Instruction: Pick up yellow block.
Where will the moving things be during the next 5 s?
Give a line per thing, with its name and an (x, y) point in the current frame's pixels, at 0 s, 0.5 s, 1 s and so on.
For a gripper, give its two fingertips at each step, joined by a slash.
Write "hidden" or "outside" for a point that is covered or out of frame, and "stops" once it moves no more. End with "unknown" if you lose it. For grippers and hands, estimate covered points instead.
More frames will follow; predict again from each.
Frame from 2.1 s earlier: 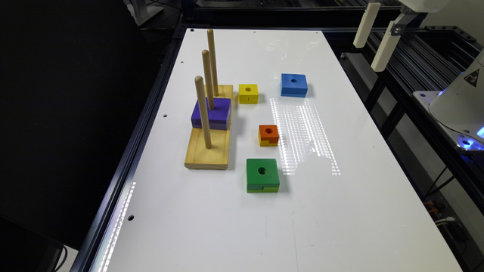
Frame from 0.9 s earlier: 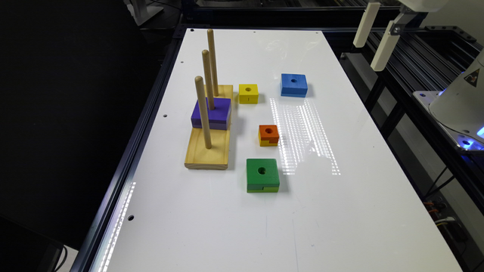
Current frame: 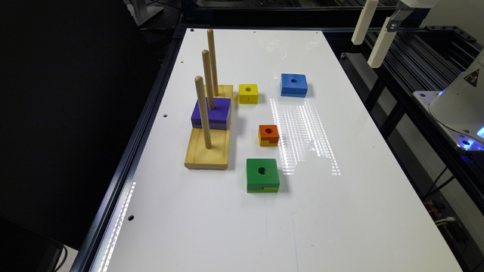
robot gripper: (374, 65)/(356, 43) (370, 61)/(354, 39) (359, 56)/(346, 34) (336, 53)/(325, 33) (323, 50)/(314, 30) (309, 46)/(303, 28) (294, 43)/(289, 26) (282, 41)/(278, 24) (270, 41)/(267, 24) (262, 45)/(260, 28) (259, 55)/(257, 37)

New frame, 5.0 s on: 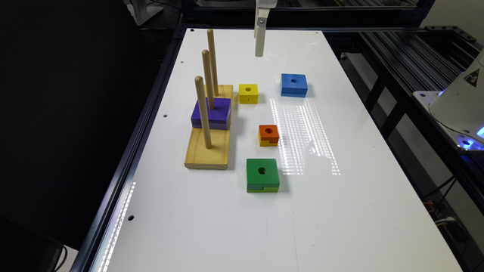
robot gripper: (259, 55)/(257, 37) (256, 65)/(256, 46) (253, 79)/(253, 60) (253, 88)/(253, 69) (253, 96)/(252, 76) (251, 97)/(251, 78) (248, 99)/(248, 79) (246, 101)/(246, 82) (245, 105)/(245, 88) stops

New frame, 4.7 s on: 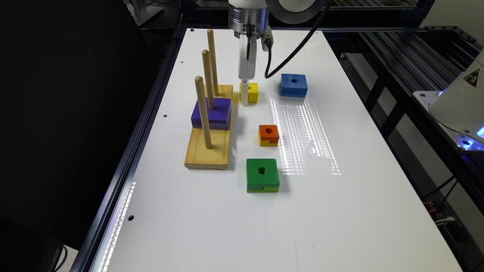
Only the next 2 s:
yellow block: (249, 92) (250, 91) (254, 82) (257, 72) (259, 59)
robot gripper: (244, 104)/(245, 90) (245, 103)/(246, 89) (249, 93)/(250, 79) (252, 84)/(252, 70) (255, 71)/(255, 58)

